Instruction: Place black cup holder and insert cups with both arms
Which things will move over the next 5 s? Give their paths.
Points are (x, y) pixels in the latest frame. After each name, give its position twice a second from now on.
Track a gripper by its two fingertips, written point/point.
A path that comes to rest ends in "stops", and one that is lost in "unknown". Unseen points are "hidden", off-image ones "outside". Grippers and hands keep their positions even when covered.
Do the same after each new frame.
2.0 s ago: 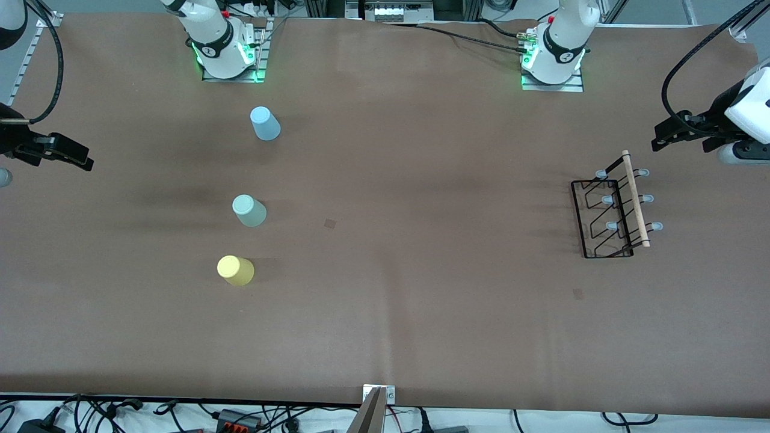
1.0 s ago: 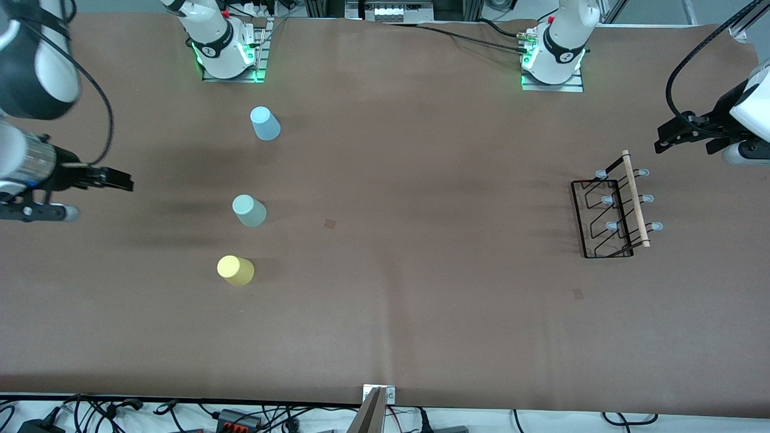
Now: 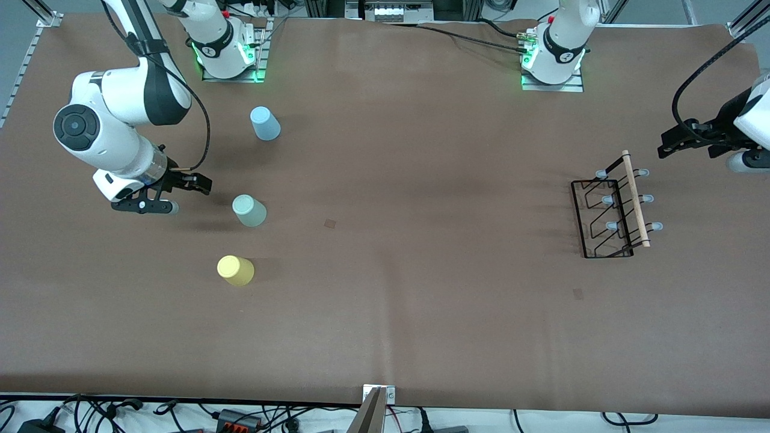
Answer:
black wire cup holder with wooden handle: (614, 212) (614, 212) (614, 212) (614, 212) (614, 212) (614, 212) (614, 212) (604, 211) (589, 209) (573, 207) (494, 194)
robot's left gripper: (662, 154)/(709, 153) (651, 152)/(695, 152) (640, 183)/(680, 181) (633, 209)/(669, 208) (627, 208)/(656, 207) (631, 201)/(646, 200) (629, 199)/(642, 198) (631, 198)/(637, 198) (631, 198)/(637, 198) (606, 193)/(612, 194) (502, 176)/(508, 176)

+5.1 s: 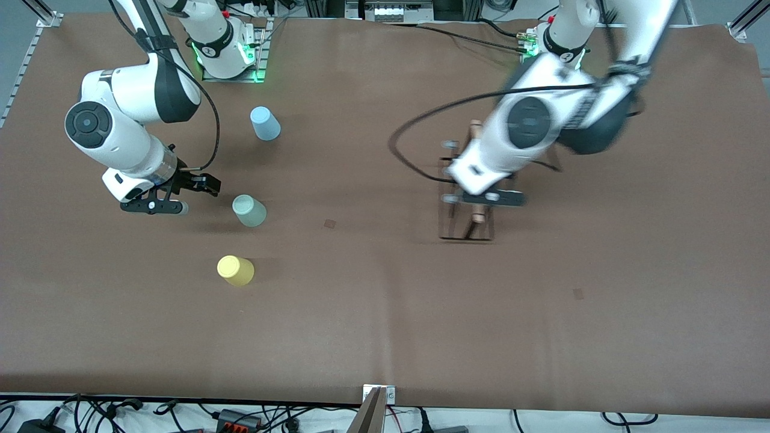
black wire cup holder with wooden handle: (469, 190) (406, 195) (418, 199) stops
pale green cup: (249, 210) (249, 210) (249, 210) (249, 210) (249, 211) (249, 211) (249, 212) (247, 215) (243, 221) (314, 194) (372, 168)
robot's left gripper: (476, 172)/(482, 172) (408, 180)/(414, 180) (408, 183)/(414, 183) (406, 187)/(422, 188) (447, 179)/(487, 177) (550, 189)/(597, 187) (636, 189)/(684, 192) (653, 177)/(700, 181) (678, 158)/(728, 159) (670, 155)/(719, 157) (671, 153)/(720, 155)
robot's right gripper: (179, 191)/(214, 193) (174, 196)/(210, 198) (163, 200)/(200, 202) (195, 210)/(230, 213) (226, 217)/(258, 220) (230, 213)/(261, 216) (232, 208)/(262, 212) (236, 210)/(257, 213) (226, 217)/(250, 221) (304, 183)/(327, 192) (367, 155)/(388, 167)

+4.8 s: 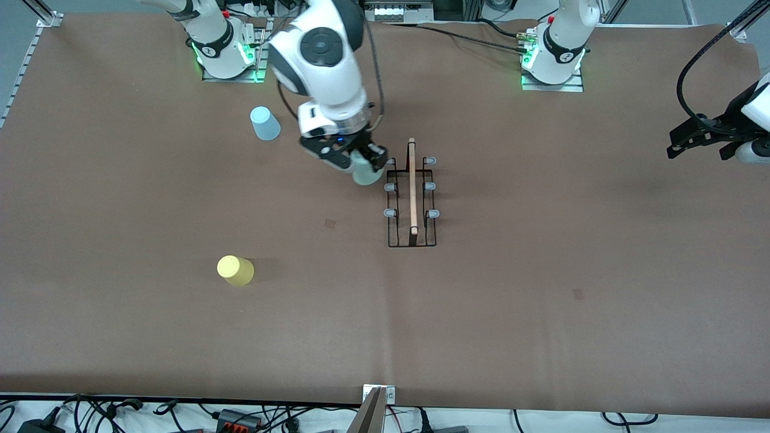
pale green cup: (365, 168) (385, 167) (391, 167) stops
yellow cup: (236, 269) (236, 269) (236, 269) (236, 269) (236, 269) (236, 269) (236, 270) (237, 272) (292, 241) (354, 216) (390, 209)
robot's right gripper: (353, 158)/(374, 170) (377, 156)/(397, 168) (380, 157)/(400, 168) (363, 164)/(391, 180) (243, 203)/(278, 214) (203, 253)/(237, 257) (215, 268)/(247, 271) (218, 275)/(241, 276) (238, 258)/(262, 261) (354, 204)/(377, 213) (374, 204)/(396, 213)

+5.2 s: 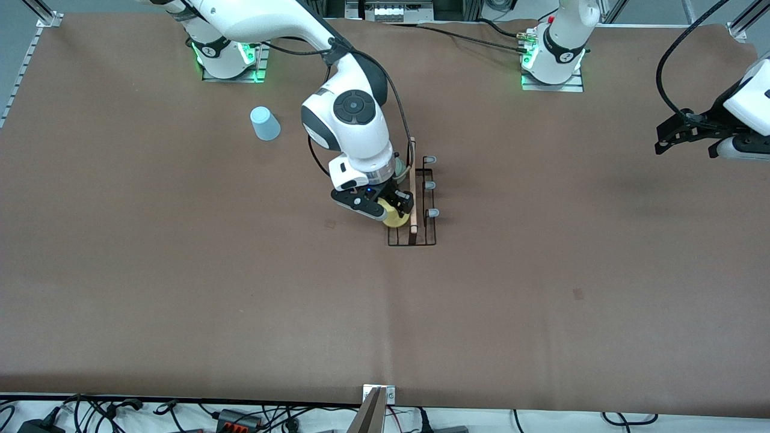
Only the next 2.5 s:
robot's right gripper: (376, 205)/(401, 214) (325, 213)/(359, 227) (164, 200)/(205, 213) (40, 167)/(85, 181) (53, 162)/(100, 168) (59, 160)/(108, 165)

